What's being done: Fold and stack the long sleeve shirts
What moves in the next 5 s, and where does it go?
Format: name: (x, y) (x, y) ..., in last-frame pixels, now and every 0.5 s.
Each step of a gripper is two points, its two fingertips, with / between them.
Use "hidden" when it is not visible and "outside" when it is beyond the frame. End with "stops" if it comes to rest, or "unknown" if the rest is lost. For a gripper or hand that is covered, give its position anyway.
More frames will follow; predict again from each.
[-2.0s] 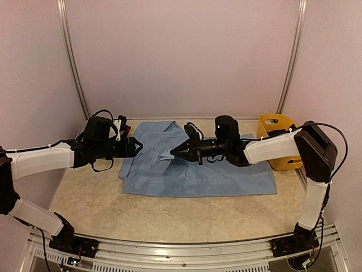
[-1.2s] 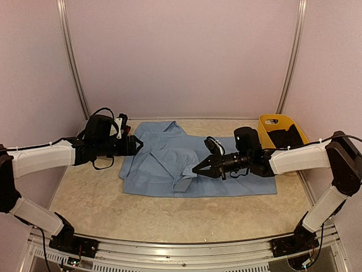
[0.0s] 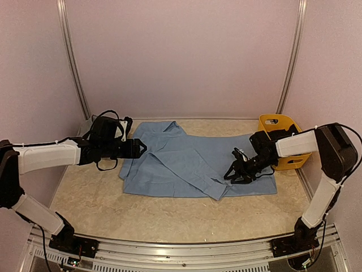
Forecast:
robot's left gripper: (133, 148)/(146, 148) (136, 151)/(149, 151) (136, 151)/(149, 151) (136, 151)/(150, 151) (136, 151)/(150, 151) (136, 151)/(149, 151) (136, 149)/(150, 150) (137, 150)/(150, 151) (137, 151)/(150, 151) (138, 151)/(151, 152) (142, 156)/(156, 158)
robot's right gripper: (225, 178)/(231, 182) (226, 179)/(232, 184) (221, 185)/(227, 189) (219, 188)/(224, 190) (220, 189)/(220, 189) (229, 177)/(230, 177) (232, 192)/(232, 192) (241, 185)/(242, 185) (253, 185)/(254, 185) (256, 180)/(256, 180) (258, 181)/(258, 181)

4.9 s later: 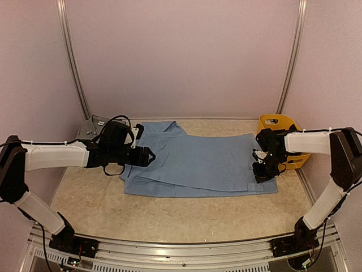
light blue long sleeve shirt: (195, 164) (195, 164) (195, 164) (194, 165) (192, 178) (190, 189) (187, 192) stops
robot's left gripper: (142, 156)/(155, 157) (149, 164)/(162, 168) (151, 177)/(164, 182) (150, 178)/(164, 184) (145, 199)/(160, 206) (140, 212)/(155, 220) (131, 211)/(153, 222) (136, 166)/(156, 167) (133, 153)/(148, 152) (127, 153)/(143, 153) (124, 154)/(140, 154)
robot's right gripper: (258, 181)/(258, 181) (258, 182)/(261, 182) (251, 169)/(260, 169) (247, 182)/(254, 183) (246, 198)/(253, 199) (252, 211)/(260, 213) (250, 191)/(261, 193) (246, 152)/(257, 152) (244, 148)/(253, 148) (242, 153)/(251, 153) (241, 154)/(249, 154)

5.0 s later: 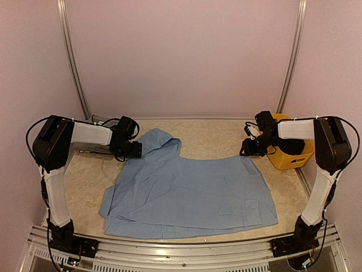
light blue long sleeve shirt: (187, 192) (187, 192) (187, 192) (187, 192) (187, 192) (187, 192) (187, 194) (185, 195) (184, 195) (185, 197) (181, 202)
robot's left gripper: (124, 154)/(140, 154) (118, 159)/(132, 157) (122, 157)/(131, 156) (128, 156)/(129, 156) (131, 141)/(131, 141) (129, 123)/(129, 123) (120, 137)/(120, 137) (89, 157)/(89, 157) (80, 157)/(80, 157) (79, 161)/(79, 161) (75, 156)/(75, 156)
robot's right gripper: (241, 154)/(249, 154) (240, 157)/(248, 157) (240, 158)/(248, 159) (241, 159)/(249, 159) (244, 154)/(252, 154) (245, 153)/(254, 153) (244, 151)/(254, 151) (244, 153)/(254, 153) (245, 154)/(255, 153) (242, 141)/(254, 141) (239, 152)/(247, 152)

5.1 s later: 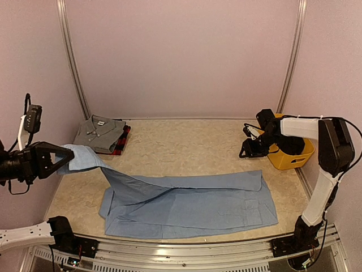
light blue long sleeve shirt: (180, 202) (181, 202) (183, 203) (187, 204) stops
robot's left gripper: (74, 153)/(74, 153) (87, 152)/(87, 152) (113, 152)/(113, 152) (162, 160)/(162, 160) (181, 161)/(190, 166) (133, 142)/(150, 142) (117, 138)/(135, 134) (117, 141)/(134, 138) (116, 143)/(133, 140) (116, 144)/(133, 141) (114, 146)/(132, 143)
robot's right gripper: (240, 156)/(248, 156) (242, 174)/(251, 174) (244, 179)/(253, 179) (243, 166)/(252, 165) (240, 159)/(249, 158) (205, 176)/(216, 168) (174, 191)/(184, 180) (177, 192)/(185, 182) (179, 189)/(184, 182) (184, 184)/(184, 184) (203, 162)/(203, 162)

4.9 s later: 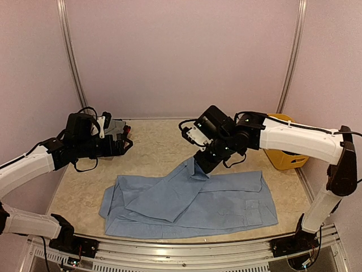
robot's left gripper: (114, 146)/(132, 143) (117, 149)/(135, 148) (133, 173)/(150, 175) (142, 186)/(157, 186) (148, 193)/(157, 193) (141, 200)/(149, 200) (138, 198)/(146, 199) (140, 194)/(153, 196) (135, 199)/(149, 200) (130, 195)/(144, 194) (135, 171)/(149, 170)
robot's right gripper: (199, 163)/(199, 163) (227, 164)/(228, 164) (233, 170)/(233, 169) (233, 159)/(233, 159) (238, 157)/(238, 157) (236, 152)/(236, 152) (234, 152)/(234, 152) (243, 161)/(243, 161) (248, 164)/(248, 164) (246, 167)/(246, 167) (250, 174)/(250, 174)

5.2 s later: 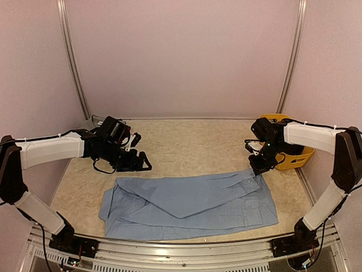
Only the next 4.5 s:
light blue long sleeve shirt: (188, 206) (188, 206) (188, 206) (188, 206) (188, 206) (188, 206) (188, 207) (188, 207) (198, 198) (207, 189)
robot's left gripper: (136, 169)/(151, 168) (146, 167)/(161, 168) (146, 185)/(161, 187) (136, 195)/(151, 197) (151, 183)/(165, 186) (170, 204)/(183, 210) (167, 197)/(183, 205) (136, 205)/(155, 206) (127, 203)/(145, 200) (145, 168)/(161, 165)
robot's right gripper: (255, 174)/(255, 174) (256, 176)/(256, 176) (254, 176)/(263, 174) (247, 163)/(259, 160) (234, 188)/(244, 186) (232, 189)/(242, 187) (233, 185)/(243, 184) (233, 177)/(242, 175) (232, 175)/(243, 173) (235, 175)/(246, 173)

